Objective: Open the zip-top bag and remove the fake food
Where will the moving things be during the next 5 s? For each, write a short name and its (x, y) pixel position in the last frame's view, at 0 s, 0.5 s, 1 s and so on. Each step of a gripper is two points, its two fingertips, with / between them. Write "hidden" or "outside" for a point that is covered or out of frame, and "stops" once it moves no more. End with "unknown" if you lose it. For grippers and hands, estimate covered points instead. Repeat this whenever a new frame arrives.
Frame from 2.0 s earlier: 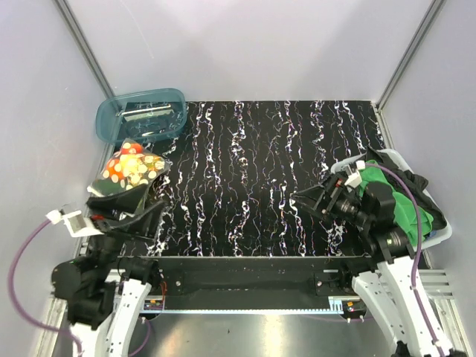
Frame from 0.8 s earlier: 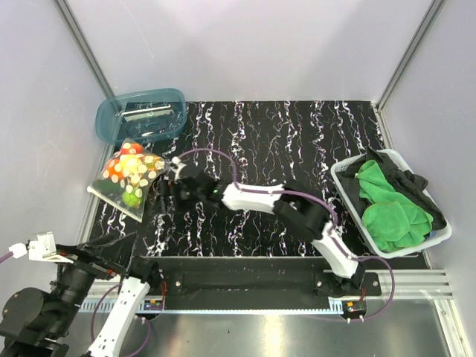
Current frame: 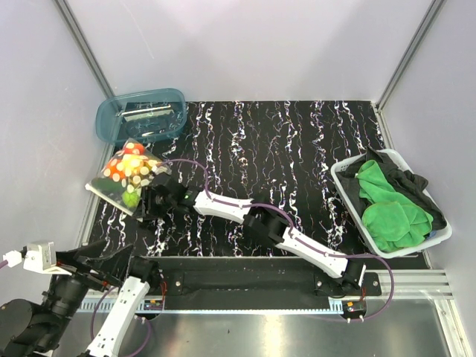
polka-dot zip-top bag: (126, 178) (136, 184) (191, 183) (221, 180) (228, 181) (229, 181) (229, 181) (227, 181) (223, 181) (221, 181) (230, 180)
round light-green fake vegetable: (131, 197) (145, 202) (207, 191) (236, 191) (244, 188) (248, 190) (248, 189) (250, 187) (247, 184) (246, 182) (248, 168)
dark green fake cucumber: (108, 187) (117, 196) (181, 204) (209, 199) (221, 200) (223, 201) (224, 200) (229, 199) (232, 196) (233, 193) (233, 179)
fake orange: (115, 169) (122, 178) (175, 186) (204, 183) (209, 186) (211, 187) (212, 187) (213, 189) (214, 188) (213, 188) (214, 193)
robot's left gripper: (107, 240)/(132, 243) (112, 241)/(134, 241) (151, 231)/(169, 224) (183, 231)/(200, 223) (190, 221)/(203, 209) (199, 227)/(209, 220) (207, 212)/(214, 208) (214, 216)/(214, 216) (215, 208)/(215, 208) (217, 208)/(217, 208) (202, 196)/(215, 197)
robot's right gripper: (132, 217)/(142, 219) (157, 222)/(157, 222) (222, 200)/(222, 200) (253, 201)/(253, 201) (262, 177)/(271, 183) (267, 191)/(280, 200) (271, 200)/(283, 210) (250, 217)/(262, 224) (228, 207)/(239, 220) (225, 205)/(226, 205) (234, 191)/(234, 191)

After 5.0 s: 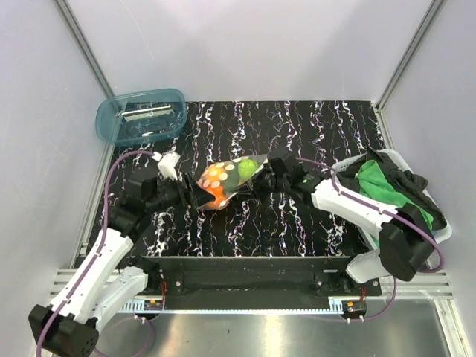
polka-dot zip-top bag: (229, 180) (235, 176) (236, 179) (237, 181) (237, 185) (240, 192) (249, 199) (251, 203) (250, 205) (250, 209) (248, 209)
round light-green fake vegetable: (248, 169) (255, 158) hidden hidden hidden (264, 177) (274, 188) (275, 194) (275, 198) (275, 205) (274, 209)
dark green fake cucumber: (232, 179) (242, 173) (244, 174) (245, 176) (246, 178) (251, 184) (257, 197) (258, 202) (257, 205) (256, 210) (253, 212)
fake orange: (213, 194) (223, 186) (226, 187) (229, 190) (230, 193) (233, 198) (236, 206) (236, 210) (235, 212) (233, 214) (230, 212)
robot's left gripper: (202, 197)/(214, 197) (210, 188)/(223, 205) (211, 174)/(224, 189) (224, 177)/(229, 182) (231, 177)/(231, 177) (238, 183)/(238, 183) (241, 189)/(241, 189) (241, 193)/(241, 193) (241, 194)/(241, 194) (240, 189)/(243, 196) (238, 189)/(238, 189)
robot's right gripper: (233, 191)/(233, 191) (241, 174)/(241, 174) (236, 167)/(236, 167) (236, 167)/(236, 167) (236, 165)/(238, 170) (238, 179)/(255, 187) (242, 177)/(254, 167) (228, 182)/(231, 178) (230, 181)/(230, 181) (230, 181)/(230, 181) (234, 180)/(234, 180)

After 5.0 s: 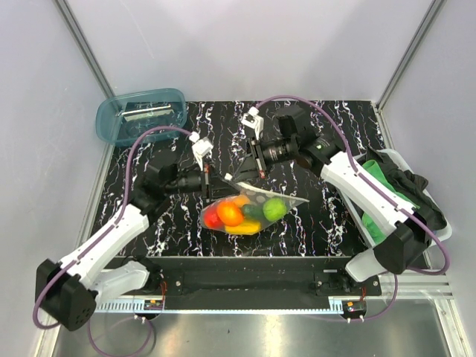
polka-dot zip-top bag: (248, 209) (244, 206) (236, 203) (238, 203) (239, 203) (239, 203) (239, 203) (239, 204) (262, 199) (253, 205) (250, 210)
round light-green fake vegetable: (274, 209) (267, 216) (257, 218) (258, 217) (260, 216) (260, 216) (260, 216) (258, 219) (267, 215) (260, 220) (254, 223)
dark green fake cucumber: (254, 212) (245, 211) (236, 208) (237, 208) (238, 208) (238, 208) (238, 208) (237, 209) (256, 203) (247, 209) (244, 214)
fake orange: (230, 213) (221, 202) (216, 197) (216, 197) (216, 197) (216, 197) (216, 197) (218, 196) (248, 186) (233, 199) (227, 205)
robot's left gripper: (239, 189)/(239, 189) (223, 181)/(223, 181) (217, 174)/(217, 174) (221, 173)/(221, 173) (221, 175)/(221, 175) (222, 176)/(222, 176) (223, 177)/(223, 177) (223, 176)/(223, 176) (223, 163)/(229, 167) (244, 192)/(246, 193) (251, 203)/(254, 203)
robot's right gripper: (234, 180)/(234, 180) (253, 194)/(253, 194) (272, 215)/(272, 215) (266, 210)/(278, 208) (250, 187)/(256, 186) (249, 186)/(257, 183) (245, 189)/(250, 188) (247, 197)/(247, 197) (261, 177)/(261, 177) (254, 186)/(254, 186) (246, 192)/(246, 192)

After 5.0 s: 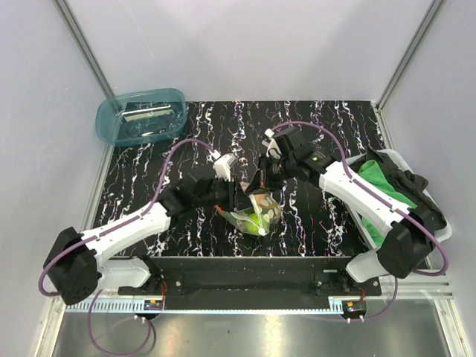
round light-green fake vegetable: (255, 223) (244, 224) (244, 235) (245, 237) (243, 229) (228, 202) (198, 158) (165, 114) (170, 124) (173, 121) (173, 120)
dark green fake cucumber: (244, 214) hidden hidden hidden hidden (249, 219) (250, 219) (253, 219) (253, 218) (249, 218) (245, 216)
fake orange: (227, 205) hidden hidden hidden (233, 202) (233, 203) (234, 205) (236, 206) (237, 206) (235, 204) (231, 200)
robot's left gripper: (251, 202)/(254, 203) (250, 208)/(258, 210) (242, 220)/(256, 227) (241, 230)/(255, 241) (239, 232)/(246, 237) (224, 213)/(232, 219) (183, 147)/(193, 145) (158, 116)/(164, 110) (159, 122)/(169, 109) (180, 140)/(190, 135) (217, 202)/(224, 204)
robot's right gripper: (247, 193)/(247, 193) (239, 185)/(239, 185) (242, 200)/(242, 200) (244, 205)/(244, 205) (249, 209)/(249, 209) (259, 205)/(259, 205) (260, 205)/(260, 205) (261, 203)/(261, 203) (262, 202)/(262, 202) (252, 203)/(252, 203) (238, 194)/(238, 194)

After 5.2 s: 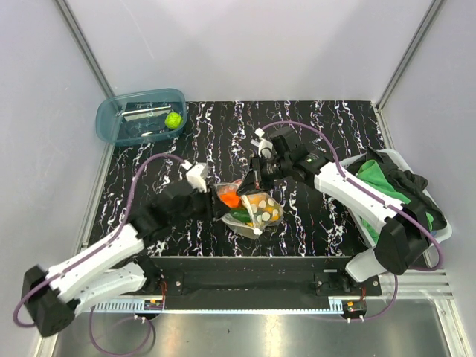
polka-dot zip-top bag: (250, 209) (249, 210) (248, 211) (250, 212) (256, 217) (262, 220) (260, 218) (258, 216) stops
dark green fake cucumber: (243, 216) (239, 218) (236, 220) (239, 220) (242, 223) (248, 225) hidden hidden hidden hidden (239, 205)
robot's left gripper: (224, 207)/(230, 208) (235, 206)/(242, 205) (223, 217)/(238, 213) (225, 221)/(241, 223) (225, 209)/(238, 222) (232, 216)/(246, 224) (237, 218)/(251, 218) (241, 209)/(250, 206) (236, 222)/(249, 215) (239, 221)/(250, 213) (242, 205)/(251, 201)
robot's right gripper: (238, 194)/(238, 194) (236, 191)/(236, 191) (240, 198)/(240, 198) (240, 201)/(240, 201) (241, 209)/(241, 209) (248, 206)/(248, 206) (245, 199)/(245, 199) (238, 190)/(238, 190) (239, 193)/(239, 193) (239, 195)/(239, 195) (246, 195)/(246, 195)

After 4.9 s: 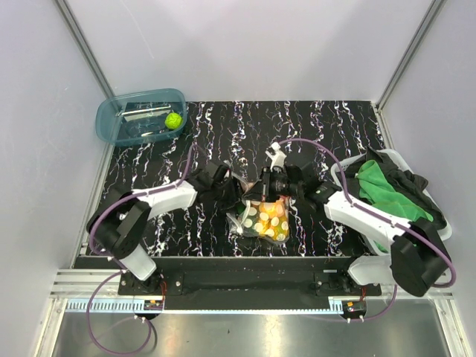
polka-dot zip-top bag: (258, 212) (256, 211) (254, 210) (253, 210) (256, 209) (256, 209) (256, 208) (252, 205) (243, 201) (245, 203) (242, 208)
dark green fake cucumber: (239, 208) (240, 198) (232, 175) (203, 130) (160, 104) (153, 120) (150, 131) stops
fake orange: hidden hidden (247, 198) (245, 200) (248, 199) (249, 198) (249, 198) (242, 196) (231, 192) (232, 193) (228, 199)
robot's left gripper: (242, 209)/(251, 205) (243, 202)/(252, 201) (233, 182)/(242, 185) (193, 116)/(202, 112) (150, 104)/(154, 95) (144, 127)/(149, 107) (169, 124)/(178, 112) (237, 178)/(242, 178) (233, 187)/(238, 187) (239, 196)/(245, 195) (234, 197)/(245, 196)
robot's right gripper: (244, 197)/(244, 197) (259, 190)/(259, 190) (260, 193)/(260, 193) (260, 192)/(260, 192) (261, 189)/(261, 189) (263, 188)/(263, 188) (264, 188)/(264, 188) (255, 185)/(255, 185) (241, 174)/(241, 174) (247, 179)/(247, 179) (236, 183)/(236, 183)

